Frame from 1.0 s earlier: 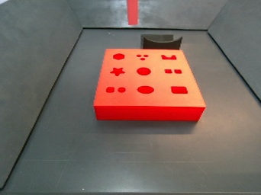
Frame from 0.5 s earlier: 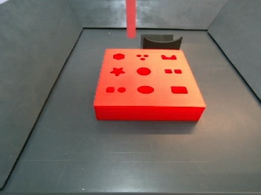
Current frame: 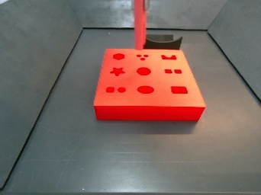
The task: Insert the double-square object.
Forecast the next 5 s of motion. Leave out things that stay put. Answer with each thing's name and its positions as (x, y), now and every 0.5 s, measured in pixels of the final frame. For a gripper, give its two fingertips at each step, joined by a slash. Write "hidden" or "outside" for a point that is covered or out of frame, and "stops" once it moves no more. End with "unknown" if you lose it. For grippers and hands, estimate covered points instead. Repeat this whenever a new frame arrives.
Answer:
red double-square peg: (140, 22) (155, 32) (161, 36) (162, 39) (171, 41) (172, 45) (173, 48) (176, 49) (177, 50) (176, 54) (174, 60)
robot gripper: (147, 9)/(134, 9) (162, 22)/(150, 20) (167, 27)/(157, 24) (168, 31)/(159, 27) (176, 33)/(169, 30) (176, 39)/(172, 35) (177, 42)/(174, 37) (179, 44)/(176, 39) (180, 45)/(178, 40) (178, 49)/(176, 44) (176, 55)/(174, 50)

